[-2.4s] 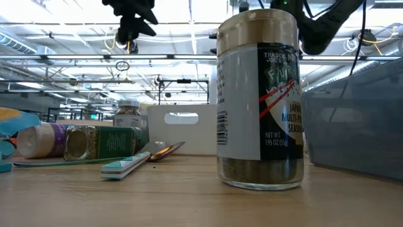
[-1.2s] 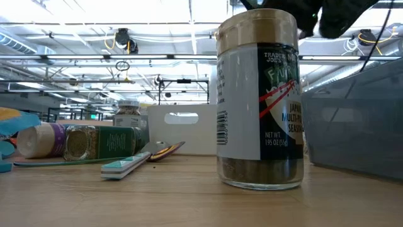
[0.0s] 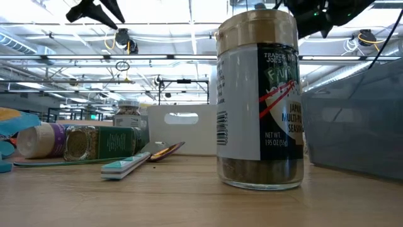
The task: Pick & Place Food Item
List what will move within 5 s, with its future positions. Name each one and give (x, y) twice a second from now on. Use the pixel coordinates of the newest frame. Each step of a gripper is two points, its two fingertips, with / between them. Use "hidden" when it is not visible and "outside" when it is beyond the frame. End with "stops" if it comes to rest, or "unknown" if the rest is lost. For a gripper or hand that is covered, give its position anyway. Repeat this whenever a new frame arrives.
robot's left gripper: (119, 30)/(126, 23) (121, 33)/(127, 27) (140, 47)/(146, 40) (176, 51)/(181, 41) (184, 47)/(189, 36) (184, 46)/(189, 36) (184, 47)/(189, 37) (194, 35)/(198, 24) (196, 31)/(200, 21) stops
robot's right gripper: (235, 51)/(239, 60) (259, 80)/(265, 87) (284, 108)/(292, 115) (297, 130)/(305, 136) (296, 141)/(304, 147) (295, 149)/(299, 152) (276, 116)/(276, 116) (257, 37)/(257, 37) (225, 35)/(225, 35) (211, 36)/(211, 36) (216, 41)/(216, 41)

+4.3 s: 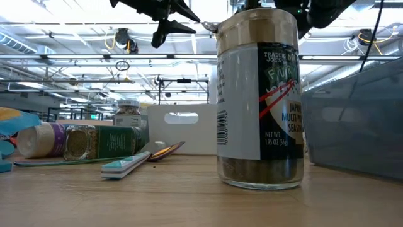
gray-handled metal spoon: (217, 29) (211, 34) (208, 39) (206, 35) (205, 32) (203, 28) (202, 30) (201, 32) (201, 32) (203, 30) (186, 26)
robot's left gripper: (196, 31)/(199, 20) (197, 31)/(201, 20) (197, 27)/(201, 19) (203, 28)/(209, 24) (199, 34)/(206, 33) (198, 34)/(205, 33) (199, 35)/(202, 34) (200, 38)/(202, 38) (202, 40)/(204, 39) (204, 37)/(205, 36) (186, 33)/(187, 32)
robot's right gripper: (211, 34)/(211, 34) (214, 38)/(214, 38) (217, 42)/(217, 42) (220, 37)/(220, 37) (219, 32)/(219, 32) (218, 29)/(218, 29) (219, 29)/(219, 29) (219, 30)/(219, 30) (218, 27)/(219, 29) (218, 16)/(221, 26) (233, 4)/(235, 14)

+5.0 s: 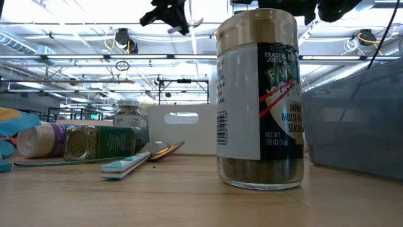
gray-handled metal spoon: (186, 26) (188, 50) (190, 74) (190, 96) (187, 115) (184, 120) hidden hidden hidden hidden hidden
robot's left gripper: (186, 33)/(187, 32) (193, 50)/(195, 49) (193, 82)/(195, 81) (193, 105)/(195, 104) (183, 115)/(185, 115) (184, 131)/(186, 130) (184, 138)/(186, 138) (185, 140)/(187, 140) (188, 145)/(190, 145) (187, 145)/(191, 145) (191, 133)/(198, 130)
robot's right gripper: (233, 4)/(235, 14) (237, 9)/(240, 19) outside/(248, 6) (248, 2)/(251, 11) (248, 4)/(251, 13) (248, 5)/(251, 14) (248, 6)/(252, 15) (248, 13)/(252, 23) (249, 22)/(252, 32) stops

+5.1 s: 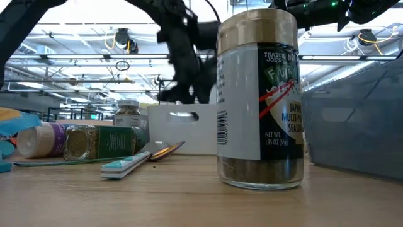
robot's left gripper: (199, 117)/(206, 112) (190, 25)/(194, 17) (143, 38)/(148, 33) (123, 80)/(129, 74) (128, 82)/(133, 76) (144, 81)/(150, 76) (176, 59)/(180, 53) (176, 60)/(180, 53) (175, 62)/(178, 56) stops
robot's right gripper: (250, 24)/(253, 33) (250, 30)/(253, 40) (250, 40)/(253, 49) (248, 45)/(252, 54) (245, 51)/(249, 60) (243, 53)/(248, 62) (237, 84)/(242, 94) (220, 114)/(226, 124) (220, 130)/(227, 138) (224, 135)/(232, 142) (220, 142)/(228, 149)

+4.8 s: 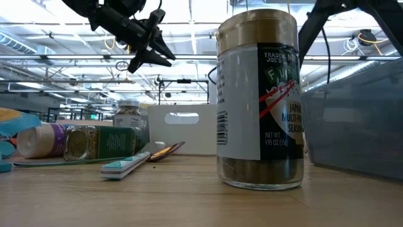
brown snack packet: hidden hidden hidden hidden hidden hidden hidden (216, 111) (209, 86) (203, 66) (198, 53)
robot's left gripper: (173, 64)/(176, 58) (173, 63)/(176, 56) (173, 63)/(176, 56) (173, 63)/(177, 56) (173, 63)/(177, 56) (174, 61)/(178, 54) (175, 61)/(178, 54) (175, 60)/(178, 54) (185, 42)/(187, 35) (184, 29)/(187, 28) (189, 31)/(193, 30)
robot's right gripper: (220, 140)/(228, 147) (220, 142)/(228, 148) (219, 143)/(227, 150) (218, 145)/(224, 150) (222, 149)/(222, 149) (218, 136)/(218, 136) (216, 113)/(216, 113) (216, 96)/(216, 96) (213, 67)/(213, 67) (209, 41)/(209, 41) (206, 33)/(206, 33)

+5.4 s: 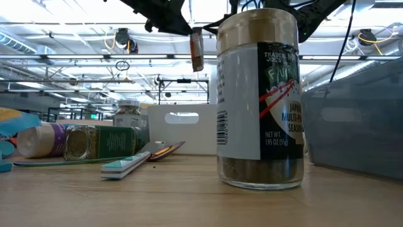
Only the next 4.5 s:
brown snack packet: (197, 50) (198, 49) (197, 46) (200, 45) (204, 42) (206, 36) (209, 29) (214, 36) stops
robot's left gripper: (190, 32)/(194, 31) (190, 32)/(194, 30) (187, 33)/(191, 32) (190, 31)/(190, 31) (194, 28)/(194, 28) (194, 28)/(195, 28) (203, 7)/(203, 7) (212, 18)/(212, 18) stops
robot's right gripper: (205, 30)/(205, 30) (205, 29)/(205, 29) (204, 27)/(204, 27) (203, 26)/(203, 26) (203, 20)/(203, 21) (212, 0)/(210, 14) outside/(207, 1) (215, 6)/(213, 18) (216, 16)/(215, 24) (216, 20)/(216, 21)

